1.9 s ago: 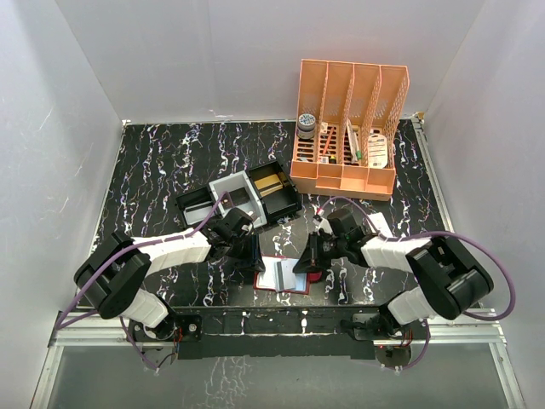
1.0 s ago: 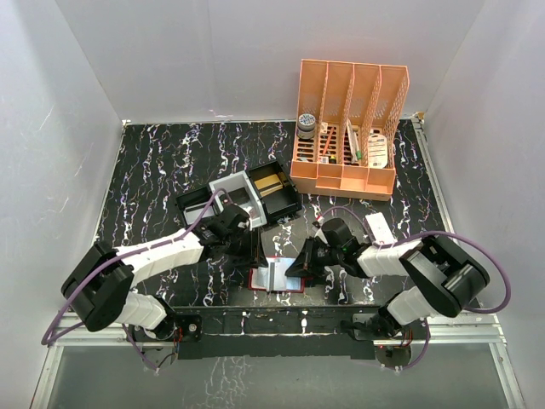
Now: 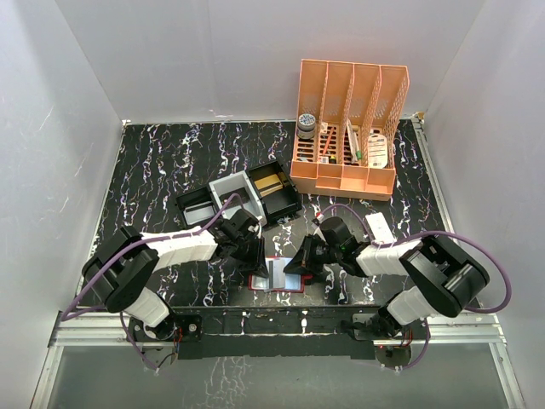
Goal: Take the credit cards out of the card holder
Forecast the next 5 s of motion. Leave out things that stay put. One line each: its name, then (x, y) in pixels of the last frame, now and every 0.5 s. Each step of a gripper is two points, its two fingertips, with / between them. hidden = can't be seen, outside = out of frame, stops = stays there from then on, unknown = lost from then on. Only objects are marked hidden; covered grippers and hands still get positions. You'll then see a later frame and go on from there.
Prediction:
gray credit card with black stripe: (277, 274) (277, 274) (277, 274) (282, 272) (287, 266) (284, 271) (284, 264) (282, 243) (248, 225) (225, 220) hidden
robot's left gripper: (267, 275)/(268, 275) (267, 275)/(268, 275) (268, 275)/(268, 275) (267, 275)/(268, 275) (260, 269)/(265, 269) (248, 254)/(259, 254) (224, 251)/(250, 252) (193, 238)/(221, 231) (165, 230)/(194, 217) (134, 239)/(157, 217) (133, 241)/(157, 218)
robot's right gripper: (285, 269)/(285, 269) (279, 267)/(281, 268) (278, 270)/(278, 270) (284, 268)/(284, 268) (290, 261)/(290, 261) (285, 267)/(285, 267) (287, 261)/(287, 261) (286, 241)/(286, 241) (251, 223)/(251, 223) (212, 210)/(212, 210) (196, 204)/(196, 204)

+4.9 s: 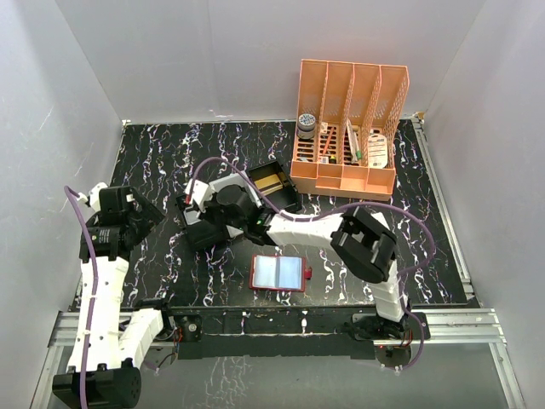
robot's left gripper: (132, 240)/(156, 217) (129, 246)/(153, 222) (127, 246)/(152, 222) (129, 246)/(153, 222) (136, 243)/(160, 221) (195, 233)/(215, 221) (245, 257)/(261, 255) (253, 275)/(264, 274) (253, 280)/(258, 280) (256, 282)/(256, 282) (256, 283)/(257, 283)
robot's right gripper: (198, 205)/(198, 205) (195, 204)/(195, 204) (197, 207)/(197, 207) (197, 218)/(198, 213) (200, 213)/(204, 204) (257, 214)/(273, 210) (280, 262)/(291, 264) (290, 271)/(301, 273) (291, 273)/(302, 275) (285, 272)/(292, 274) (280, 273)/(284, 274)

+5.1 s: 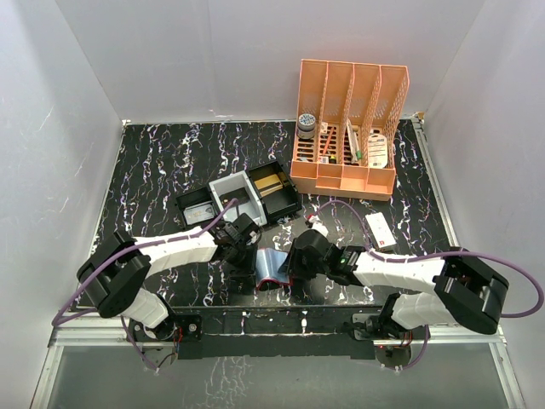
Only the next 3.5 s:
robot's left gripper: (253, 282)/(255, 282) (244, 265)/(257, 265) (255, 271)/(262, 271) (255, 274)/(260, 274) (256, 274)/(260, 274) (255, 274)/(260, 274) (241, 234)/(269, 236) (155, 201)/(187, 190)
robot's right gripper: (281, 271)/(285, 272) (286, 269)/(294, 271) (289, 267)/(296, 269) (285, 268)/(287, 268) (277, 269)/(277, 269) (284, 263)/(290, 264) (292, 223)/(316, 224) (320, 174)/(351, 175)

